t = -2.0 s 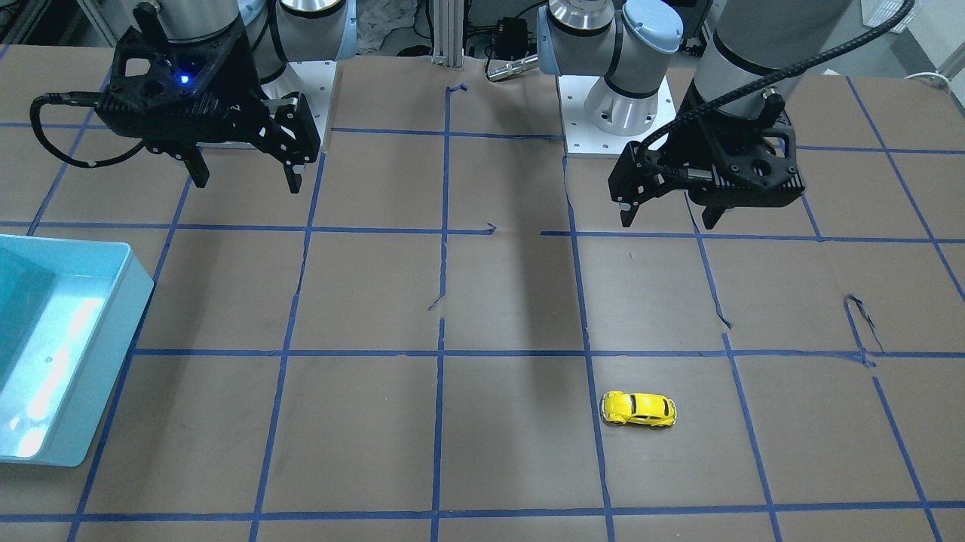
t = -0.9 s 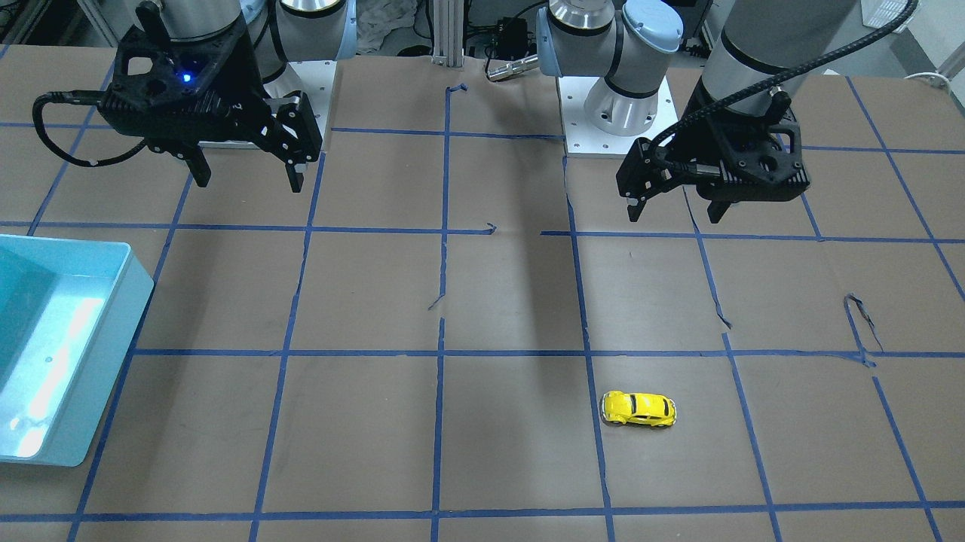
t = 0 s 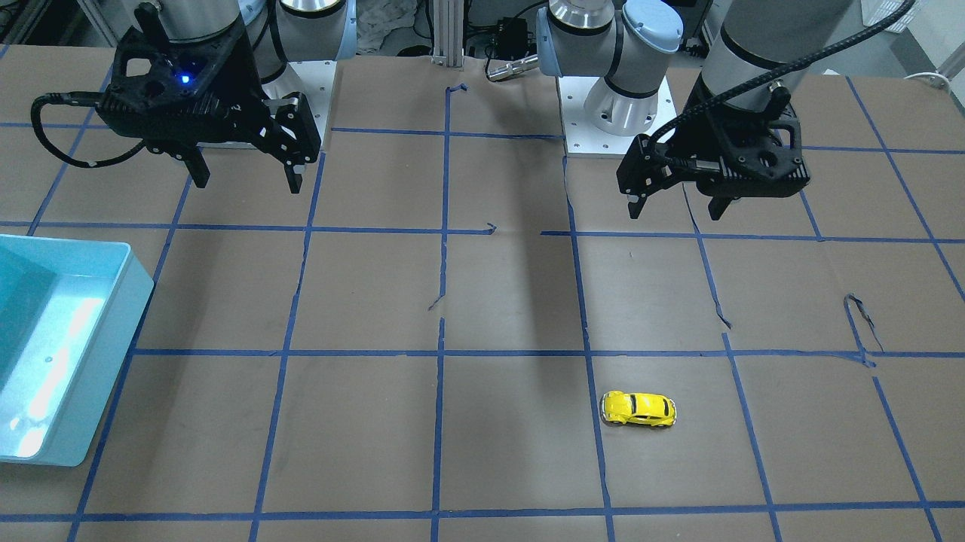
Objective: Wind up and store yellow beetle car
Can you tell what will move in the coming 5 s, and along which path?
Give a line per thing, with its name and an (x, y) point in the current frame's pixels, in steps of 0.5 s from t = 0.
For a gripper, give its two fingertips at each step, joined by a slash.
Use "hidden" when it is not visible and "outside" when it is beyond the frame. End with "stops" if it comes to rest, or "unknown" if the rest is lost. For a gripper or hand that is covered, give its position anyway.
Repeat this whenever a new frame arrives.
robot's left gripper: (707, 215)/(635, 214) (707, 215)/(635, 214) (702, 217)/(631, 216) (696, 247)/(629, 250) (676, 274)/(637, 311) (663, 299)/(654, 352) (648, 344)/(649, 400) (632, 376)/(635, 430) (629, 380)/(631, 431) (633, 390)/(636, 426) (634, 392)/(637, 425)

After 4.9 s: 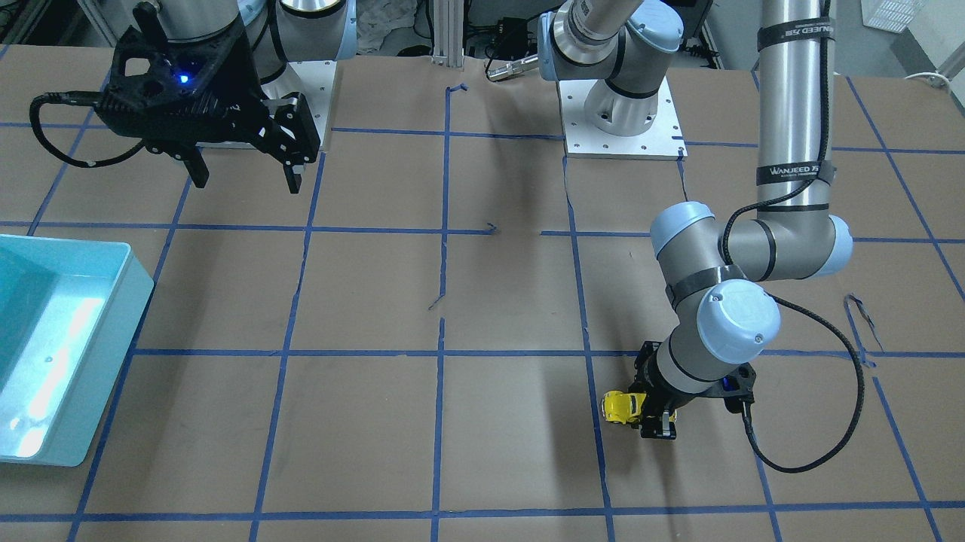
yellow beetle toy car: (638, 408) (621, 408) (603, 408) (596, 407) (592, 406) (603, 406) (631, 407) (653, 404) (661, 401) (667, 399) (570, 397)
robot's left gripper: (633, 391)/(637, 426) (632, 396)/(634, 421) (608, 396)/(611, 421) (579, 394)/(583, 420) (582, 392)/(585, 418) (601, 395)/(605, 420) (624, 394)/(628, 419) (646, 392)/(650, 417) (664, 389)/(668, 414) (679, 385)/(683, 411) (684, 367)/(693, 419)

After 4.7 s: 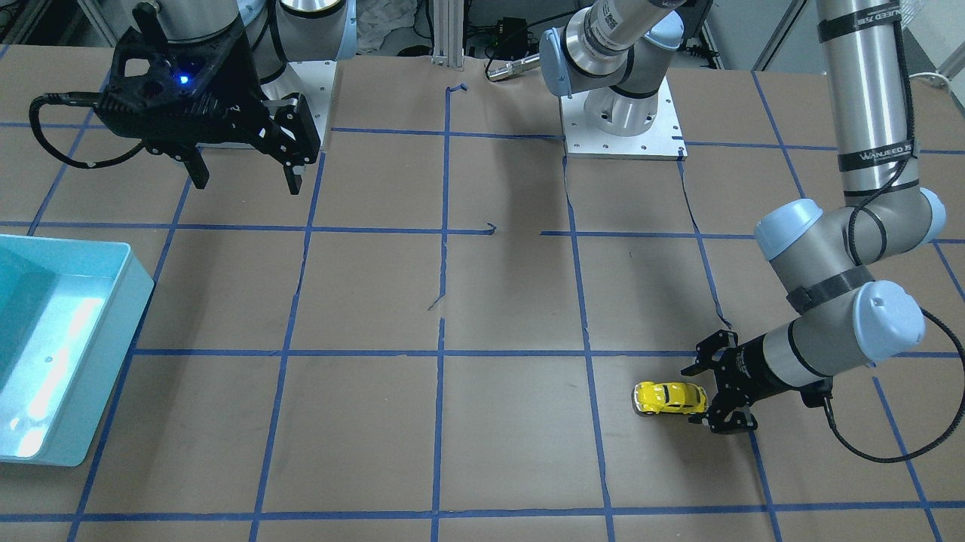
yellow beetle toy car: (669, 397) (495, 397) (320, 397) (170, 397) stops
robot's left gripper: (683, 378)/(689, 416) (688, 356)/(698, 411) (733, 324)/(729, 376) (832, 274)/(793, 317) (848, 245)/(788, 277) (763, 229)/(692, 248) (717, 220)/(645, 230) (706, 213)/(635, 214) (701, 205)/(630, 206) (700, 199)/(628, 198) (701, 199)/(630, 194)
robot's right gripper: (292, 189)/(207, 185) (293, 189)/(208, 185) (293, 189)/(208, 184) (293, 189)/(208, 184) (296, 190)/(211, 186) (306, 223)/(224, 231) (288, 295)/(221, 327) (225, 364)/(180, 419) (189, 386)/(160, 446) (183, 377)/(160, 433) (179, 384)/(164, 419)

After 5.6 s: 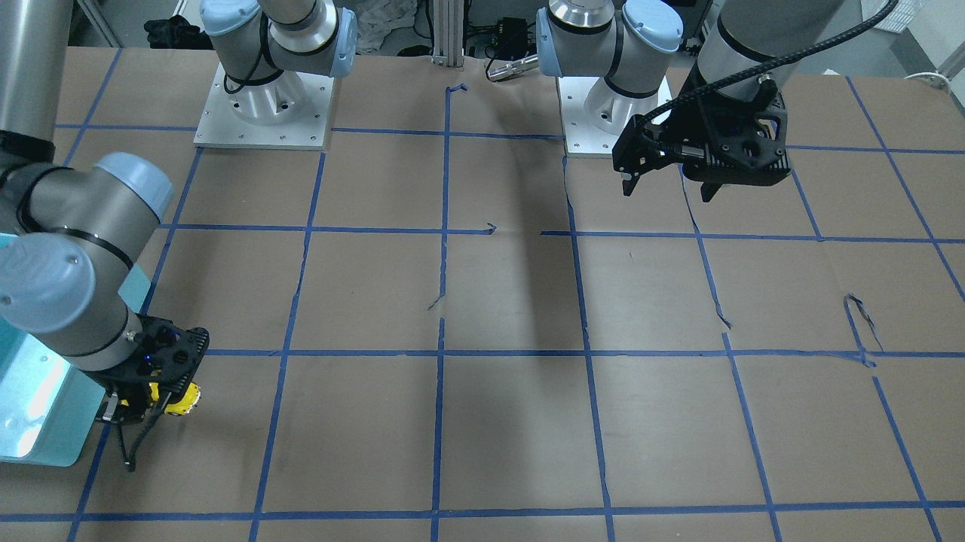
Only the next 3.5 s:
yellow beetle toy car: (163, 394) (64, 367) (30, 367) (19, 371) (24, 374) stops
robot's right gripper: (164, 376)/(149, 405) (74, 354)/(53, 384) (11, 354)/outside (24, 363)/(12, 390) (16, 343)/outside outside (57, 211)/outside (220, 173)/(128, 191)

